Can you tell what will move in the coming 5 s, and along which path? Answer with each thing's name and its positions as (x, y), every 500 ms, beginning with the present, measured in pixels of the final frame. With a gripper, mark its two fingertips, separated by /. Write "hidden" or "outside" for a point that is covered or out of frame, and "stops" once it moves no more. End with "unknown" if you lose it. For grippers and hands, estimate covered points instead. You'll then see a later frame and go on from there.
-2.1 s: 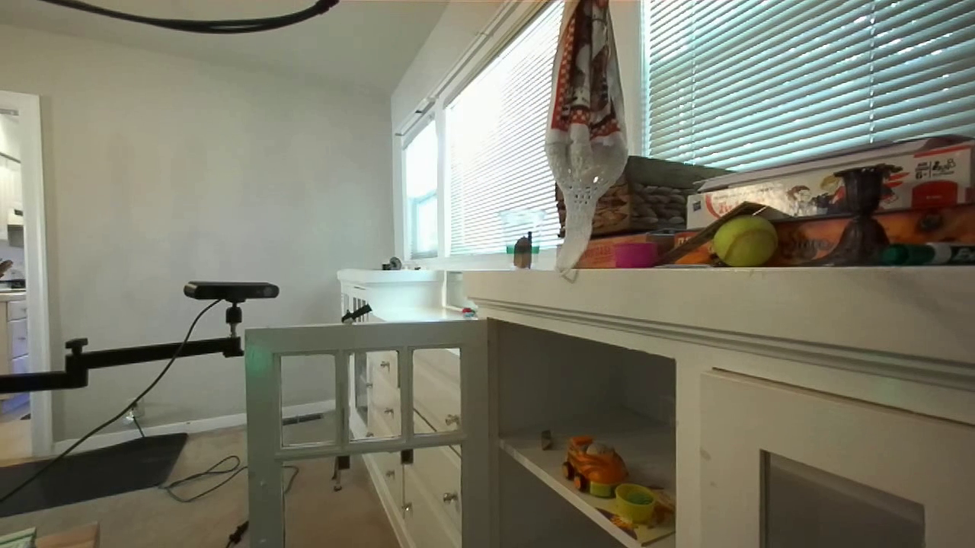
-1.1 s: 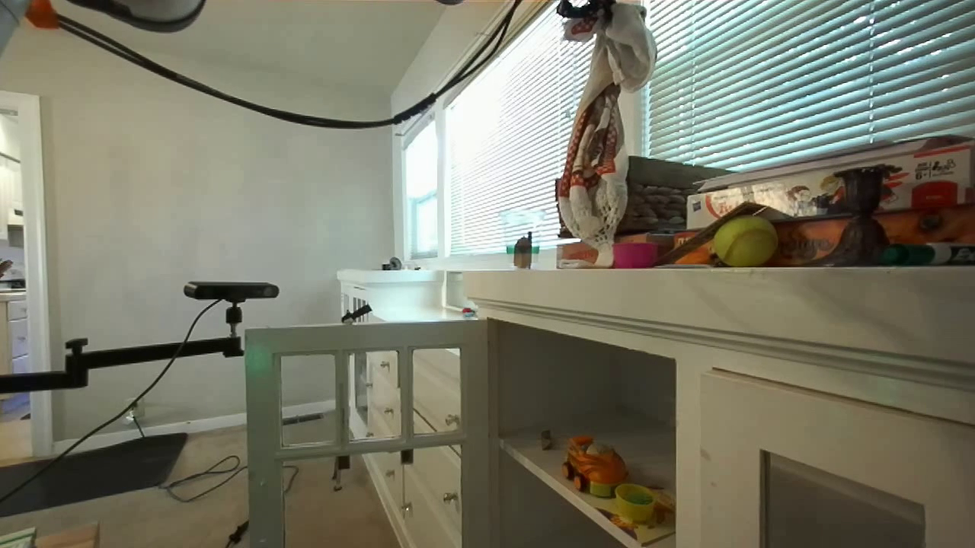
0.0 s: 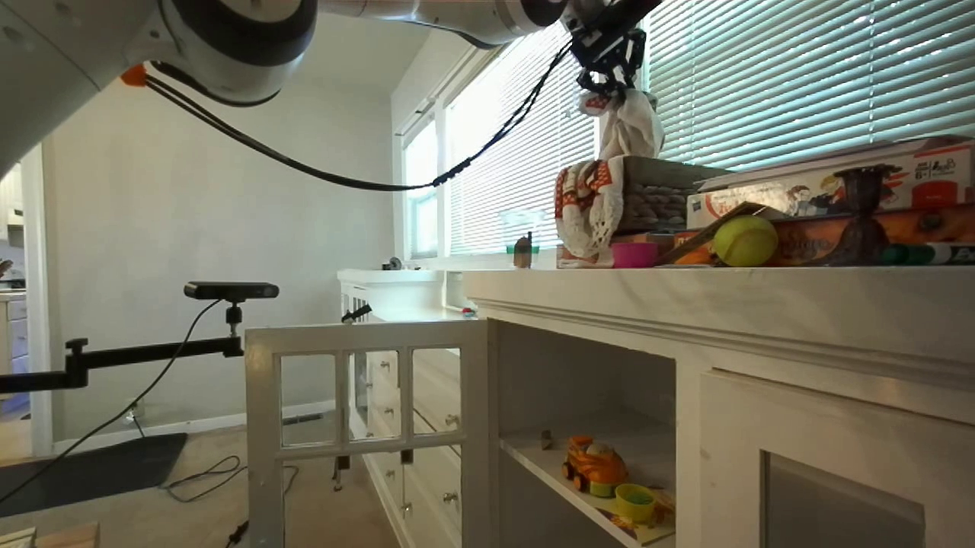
white and orange patterned towel: (603, 180) (595, 201) stops
gripper: (634, 94)/(625, 101) (638, 99)/(615, 115) (638, 83)/(595, 111) (644, 85)/(593, 108) (615, 125)/(556, 133) (624, 176)/(564, 185) (605, 245)/(548, 250) (566, 262)/(513, 266) (568, 239)/(515, 248) (580, 222)/(528, 236) (591, 224)/(540, 239)

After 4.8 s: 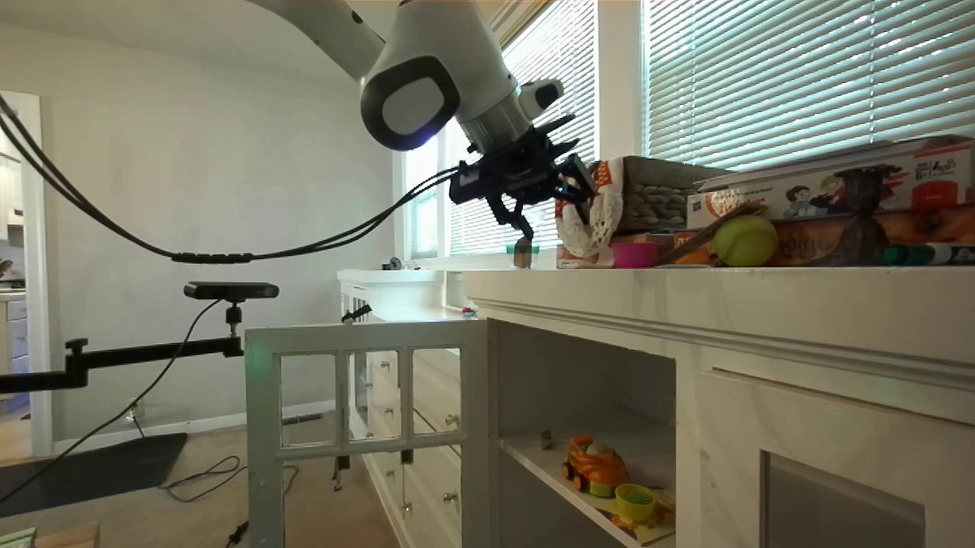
white and orange patterned towel: (594, 202) (594, 202) (594, 202) (594, 204) (594, 204) (591, 199) (584, 177) (586, 151) (601, 124) (621, 131) (635, 156)
gripper: (584, 222)/(533, 237) (600, 227)/(550, 243) (609, 235)/(560, 251) (605, 241)/(575, 251) (602, 241)/(582, 247) (598, 210)/(577, 218) (580, 144)/(558, 154) (587, 97)/(566, 110) (616, 57)/(596, 73) (640, 70)/(622, 85) (649, 121)/(632, 133)

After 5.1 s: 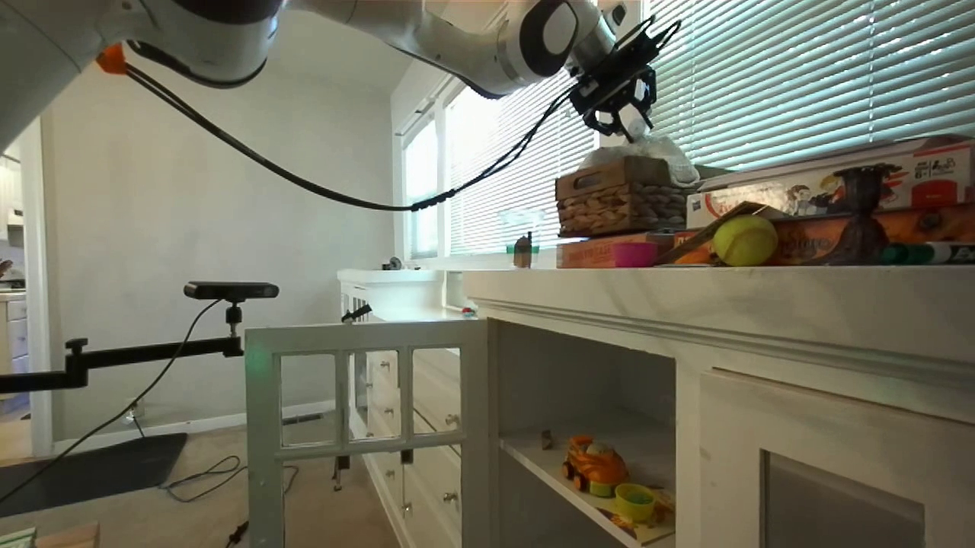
white and orange patterned towel: (638, 161) (637, 166) (623, 174) hidden hidden hidden hidden hidden hidden hidden hidden
gripper: (648, 128)/(631, 140) (632, 143)/(616, 153) (617, 159)/(601, 169) (612, 177)/(596, 186) (610, 181)/(593, 188) (628, 153)/(593, 171) (652, 132)/(613, 157) (666, 159)/(635, 179) (664, 172)/(656, 177) (656, 171)/(656, 171) (648, 180)/(647, 181)

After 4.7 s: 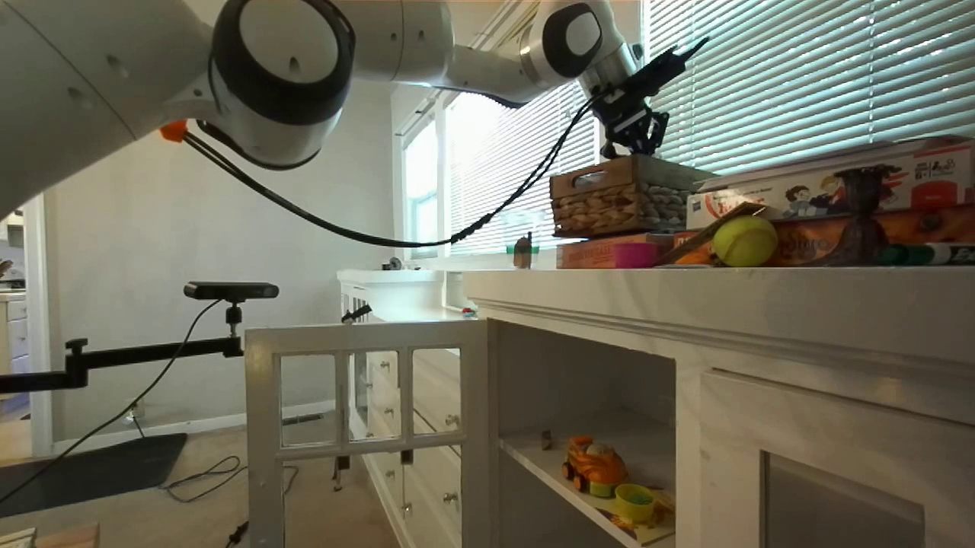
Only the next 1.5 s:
gripper: (652, 174)/(651, 175) (650, 179)/(645, 182) (644, 114)/(615, 132) (628, 83)/(577, 106)

